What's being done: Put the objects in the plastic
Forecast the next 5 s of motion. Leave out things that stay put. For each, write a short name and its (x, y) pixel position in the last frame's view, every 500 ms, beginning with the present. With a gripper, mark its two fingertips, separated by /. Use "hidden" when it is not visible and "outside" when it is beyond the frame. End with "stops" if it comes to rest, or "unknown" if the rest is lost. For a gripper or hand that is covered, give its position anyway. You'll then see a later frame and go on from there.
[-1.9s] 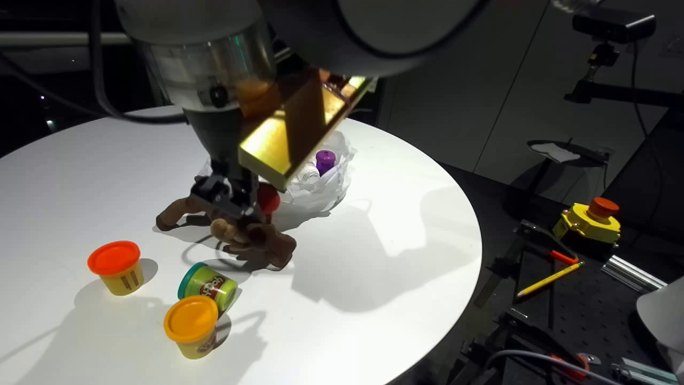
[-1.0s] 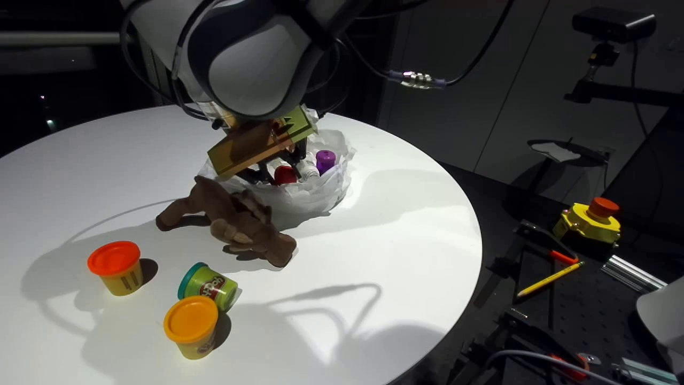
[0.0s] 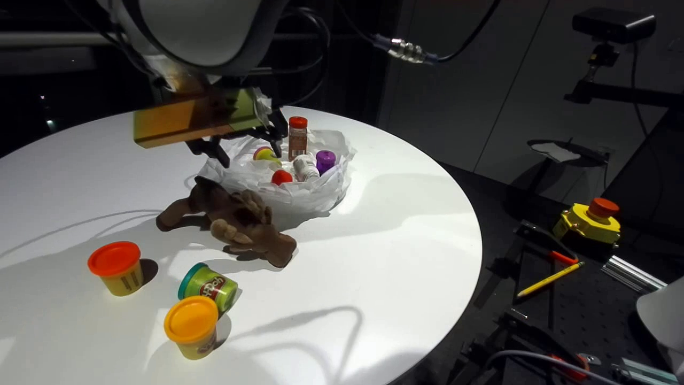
Play-Doh tub with red lid: (118, 267) (118, 267) (118, 267) (118, 267) (118, 267) (119, 265) (131, 227) (157, 143) (221, 120) (277, 145) (278, 154)
gripper: (277, 152)/(230, 162) (194, 87)/(98, 101) (106, 170)/outside (108, 224)/(28, 297) (124, 221)/(89, 288) (140, 229)/(118, 291) (138, 226)/(124, 259) (148, 128)/(124, 153) (244, 103)/(222, 120) (298, 143)/(278, 157) (297, 150)/(276, 161)

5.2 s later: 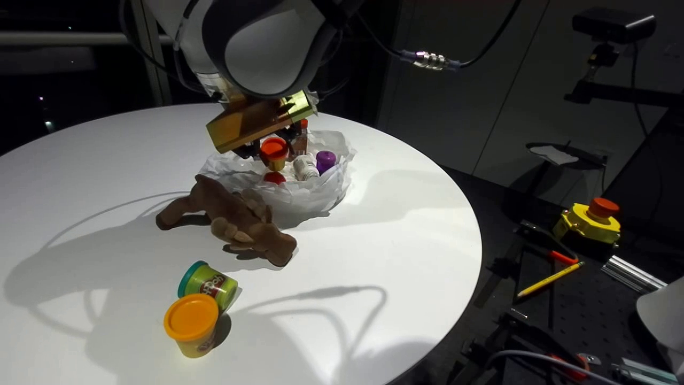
Play-Doh tub with red lid: (274, 154) (250, 166) (250, 171) (250, 171) (250, 171) (249, 169) (248, 164) hidden hidden hidden (249, 173)
Play-Doh tub with orange lid: (192, 326) (192, 326) (192, 326) (192, 326) (192, 326) (191, 324) (187, 319) (189, 321) (193, 329) (192, 326) (188, 283)
gripper: (290, 150)/(267, 160) (265, 158)/(241, 168) (264, 156)/(222, 171) (243, 122)/(185, 137) (162, 106)/(40, 141) (169, 245)/(63, 339) (197, 278)/(116, 377) (223, 270)/(158, 353) (231, 283)/(174, 358) (217, 293)/(175, 344) (216, 280)/(180, 319)

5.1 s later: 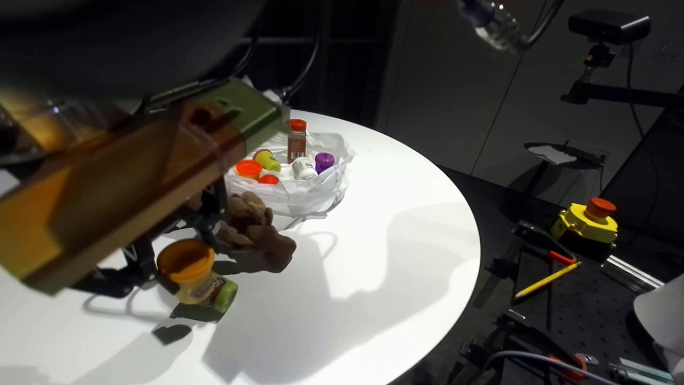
Play-Doh tub with orange lid: (187, 271) (213, 122) (264, 116) (289, 154) (297, 180) (297, 185) (297, 190) stops
Play-Doh tub with teal lid: (207, 290) (206, 286) (206, 284) (206, 286) (206, 286) (206, 285) (206, 284) (207, 288) (207, 291) (212, 281) (235, 222)
gripper: (212, 247)/(175, 282) (234, 87)/(197, 103) (288, 116)/(262, 126) (303, 148)/(281, 155) (299, 141)/(260, 150) (256, 105)/(196, 122) (173, 151)/(67, 195) (184, 253)/(110, 324) (214, 256)/(168, 324) (230, 262)/(207, 303) (211, 219)/(191, 244)

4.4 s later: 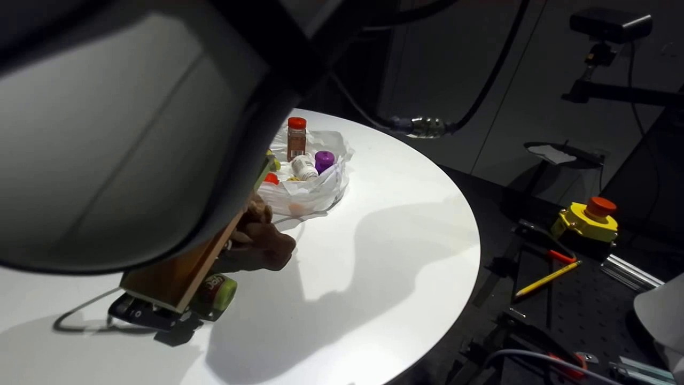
Play-Doh tub with teal lid: (207, 293) (230, 234) (253, 175) (273, 134) (279, 163) (280, 167) (280, 167) hidden hidden hidden (280, 167)
brown plush moose: (227, 224) (227, 223) (227, 222) (227, 221) (227, 221) (227, 221) (227, 221) (227, 221) (227, 221) (214, 204) (178, 167)
gripper: (229, 259)/(201, 308) (217, 241)/(199, 267) (231, 126)/(208, 142) (294, 136)/(276, 146) (307, 148)/(275, 160) (292, 125)/(241, 140) (245, 119)/(174, 144) (241, 203)/(186, 243) (254, 210)/(219, 243) (257, 224)/(249, 234) (209, 171)/(204, 175)

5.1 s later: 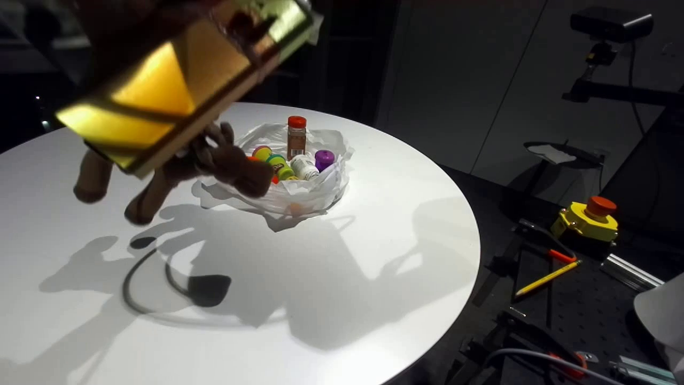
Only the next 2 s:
brown plush moose: (173, 163) (230, 139) (286, 116) (302, 162) (304, 173)
gripper: (202, 149)/(198, 153) (263, 47)/(259, 51) (318, 100)/(315, 103) (307, 108)/(290, 124) (293, 11)/(230, 44)

